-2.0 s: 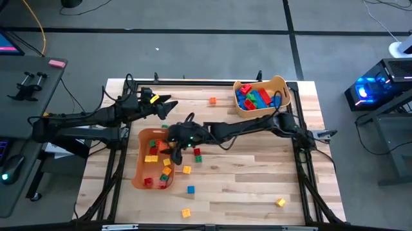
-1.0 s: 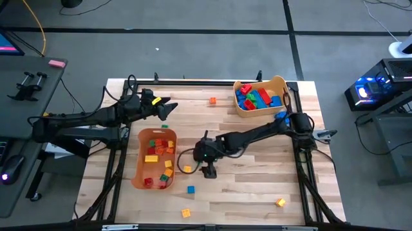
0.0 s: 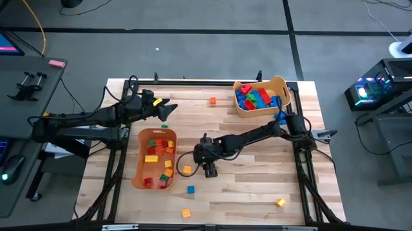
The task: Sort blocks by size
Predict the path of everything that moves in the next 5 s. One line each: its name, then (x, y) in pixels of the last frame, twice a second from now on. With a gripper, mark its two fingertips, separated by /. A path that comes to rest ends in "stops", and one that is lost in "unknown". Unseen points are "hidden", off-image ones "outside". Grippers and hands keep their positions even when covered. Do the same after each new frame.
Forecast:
small green block: hidden hidden hidden hidden hidden (167, 142) (168, 146) (168, 152) (168, 158) stops
robot's right gripper: (201, 166)/(200, 158) (207, 171)/(205, 164) (201, 169)/(199, 161) (200, 168)/(200, 161) (199, 167)/(198, 161) (172, 144)/(172, 138) (163, 153)/(164, 142) (189, 152)/(188, 138) (214, 158)/(215, 146) (207, 154)/(207, 141) (196, 160)/(194, 148)

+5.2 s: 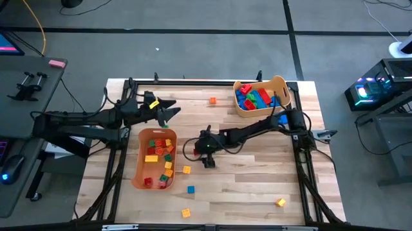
small red block: (197, 152) (197, 152) (194, 150) (177, 139) (169, 150) (165, 158) stops
small yellow block: (187, 169) (187, 169) (187, 169) (187, 169) (187, 169) (187, 169) (187, 169) (187, 169) (187, 138) (182, 139) (176, 149)
robot's right gripper: (197, 160)/(196, 148) (196, 155)/(196, 148) (195, 153)/(195, 148) (173, 144)/(173, 138) (170, 151)/(169, 136) (205, 170)/(204, 157) (185, 176)/(187, 162) (186, 176)/(187, 166) (191, 144)/(192, 138) (171, 153)/(171, 147) (171, 153)/(173, 139)

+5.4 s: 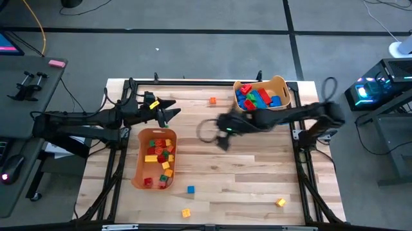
large blue block: hidden hidden (282, 117) (279, 120) (277, 121) (275, 122) (273, 124) hidden hidden (248, 142) (248, 142)
tan bin of large blocks: (261, 97) (261, 97) (261, 97) (260, 96) (257, 97) (253, 99) (249, 100) stops
robot's right gripper: (212, 138)/(218, 124) (268, 130)/(282, 128) (274, 118)/(287, 117) (269, 123)/(275, 122) (263, 124)/(268, 123) (258, 128)/(263, 126) (265, 121)/(270, 118) (277, 123)/(277, 123) (269, 126)/(269, 126) (251, 144)/(251, 144) (244, 143)/(244, 143)

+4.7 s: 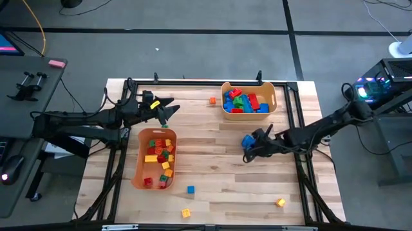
large blue block: (248, 142) (248, 141) (248, 141) (247, 143) (245, 141) (242, 139) (236, 135) hidden hidden (248, 94) (247, 93)
robot's left gripper: (174, 99)/(180, 106) (174, 99)/(180, 106) (174, 100)/(180, 106) (174, 99)/(179, 105) (173, 99)/(179, 106) (173, 99)/(179, 106) (173, 100)/(179, 106) (174, 100)/(180, 106) (174, 99)/(179, 103) (189, 88)/(194, 91) (209, 90)/(216, 96)
robot's right gripper: (245, 150)/(245, 150) (248, 143)/(250, 140) (247, 145)/(256, 135) (246, 147)/(254, 137) (247, 149)/(254, 140) (246, 147)/(251, 138) (239, 143)/(243, 133) (235, 110)/(243, 101) (245, 104)/(256, 101) (244, 104)/(254, 101) (249, 104)/(259, 98)

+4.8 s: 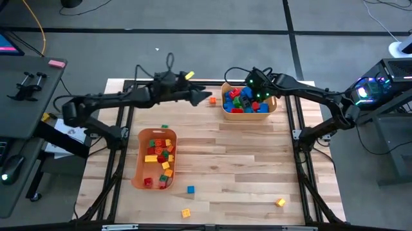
large blue block: (247, 93) (247, 93) (259, 96) stops
small orange block: (212, 101) (212, 101) (212, 101) (212, 101) (212, 101) hidden hidden (207, 103) (199, 115) (202, 143) (203, 155)
robot's left gripper: (205, 88)/(211, 93) (211, 91)/(217, 96) (207, 93)/(212, 104) (208, 96)/(210, 108) (211, 94)/(212, 104) (215, 96)/(215, 96) (214, 98)/(214, 98) (204, 102)/(204, 102) (191, 116)/(191, 116) (202, 147)/(202, 147) (205, 143)/(205, 143)
robot's right gripper: (243, 103)/(253, 99) (247, 106)/(260, 99) (252, 102)/(265, 94) (253, 100)/(265, 93) (251, 102)/(263, 95) (249, 105)/(261, 98) (248, 107)/(260, 100) (248, 107)/(260, 99) (248, 106)/(260, 99) (248, 106)/(260, 100) (243, 102)/(255, 97)

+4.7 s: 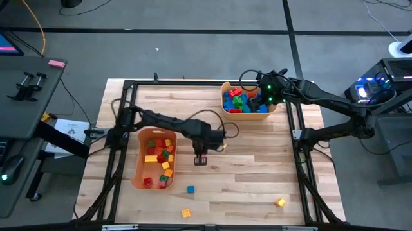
small orange block: (203, 155) (203, 155) hidden hidden hidden hidden (162, 145) (153, 166) (149, 171) stops
robot's left gripper: (202, 151)/(202, 151) (204, 144)/(204, 145) (209, 151)/(203, 160) (206, 150)/(200, 160) (204, 154)/(202, 157) (199, 120)/(199, 125) (159, 145)/(159, 149) (154, 164)/(154, 175) (189, 145)/(187, 161) (197, 178)/(196, 193) (195, 177)/(196, 191)
robot's right gripper: (246, 104)/(258, 98) (243, 103)/(255, 97) (243, 103)/(255, 97) (244, 103)/(255, 97) (244, 103)/(255, 97) (247, 95)/(261, 92) (248, 98)/(262, 96) (238, 122)/(249, 113) (237, 132)/(245, 119) (241, 138)/(246, 124) (242, 161)/(249, 146)

